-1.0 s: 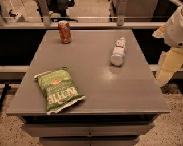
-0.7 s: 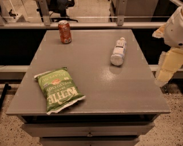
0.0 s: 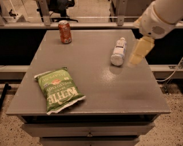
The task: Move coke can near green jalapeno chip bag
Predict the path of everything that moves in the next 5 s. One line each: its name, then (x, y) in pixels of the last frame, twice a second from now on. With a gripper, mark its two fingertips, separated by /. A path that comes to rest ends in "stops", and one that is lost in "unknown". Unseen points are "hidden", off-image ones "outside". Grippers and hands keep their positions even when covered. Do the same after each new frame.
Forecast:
robot gripper with yellow fingers: (130, 66)/(134, 25) (117, 59)/(125, 23) (104, 51)/(116, 21) (89, 44)/(104, 20) (72, 39)/(88, 20) (65, 37)/(80, 21) (57, 36)/(71, 21) (53, 35)/(65, 23) (55, 33)/(64, 25) (57, 34)/(65, 24) (58, 34)/(66, 24)

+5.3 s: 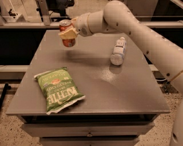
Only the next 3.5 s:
red coke can: (67, 33) (68, 41) (69, 48) (71, 54) (73, 56) (75, 57) stops
robot gripper with yellow fingers: (59, 35)/(67, 24) (60, 43)/(68, 30) (61, 51)/(69, 37) (61, 58)/(69, 40) (60, 62)/(69, 36) (60, 66)/(70, 32) (63, 66)/(75, 31) (83, 64)/(97, 33)

